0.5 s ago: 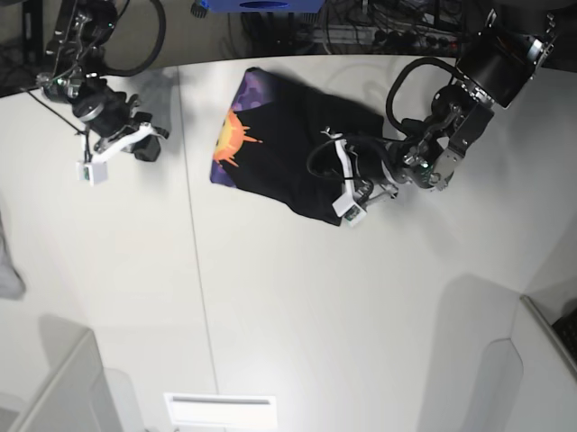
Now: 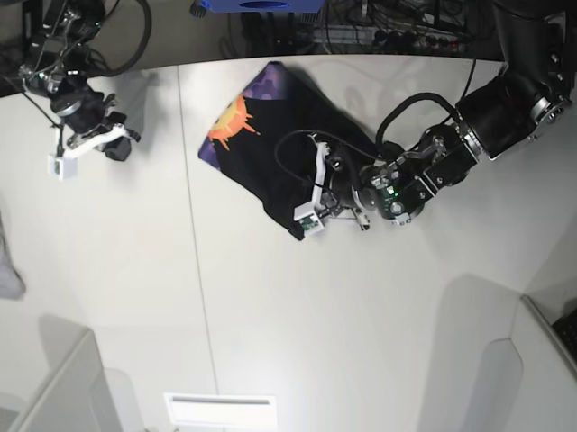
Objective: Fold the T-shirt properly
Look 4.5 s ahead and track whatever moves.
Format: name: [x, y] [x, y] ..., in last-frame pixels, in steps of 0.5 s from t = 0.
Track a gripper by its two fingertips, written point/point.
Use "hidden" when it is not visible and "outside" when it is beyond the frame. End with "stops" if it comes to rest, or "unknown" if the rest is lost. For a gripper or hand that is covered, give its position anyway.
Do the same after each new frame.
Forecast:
black T-shirt with orange and purple print: [283, 149] [278, 146] [273, 144] [271, 147] [269, 151] stops
robot's left gripper: [304, 183]/[301, 178] [296, 176]/[297, 171] [265, 177]/[267, 172] [259, 173]/[260, 168] [252, 194]/[257, 169] [251, 229]/[258, 189] [237, 288]/[233, 241] [350, 235]/[350, 235] [428, 182]/[428, 182] [427, 84]/[427, 84]
robot's right gripper: [120, 164]/[120, 164] [125, 157]/[124, 157] [126, 150]/[126, 150] [128, 147]/[127, 147] [128, 147]/[128, 147] [128, 146]/[128, 146] [127, 141]/[127, 141] [101, 157]/[101, 157] [103, 124]/[103, 124] [79, 61]/[79, 61]

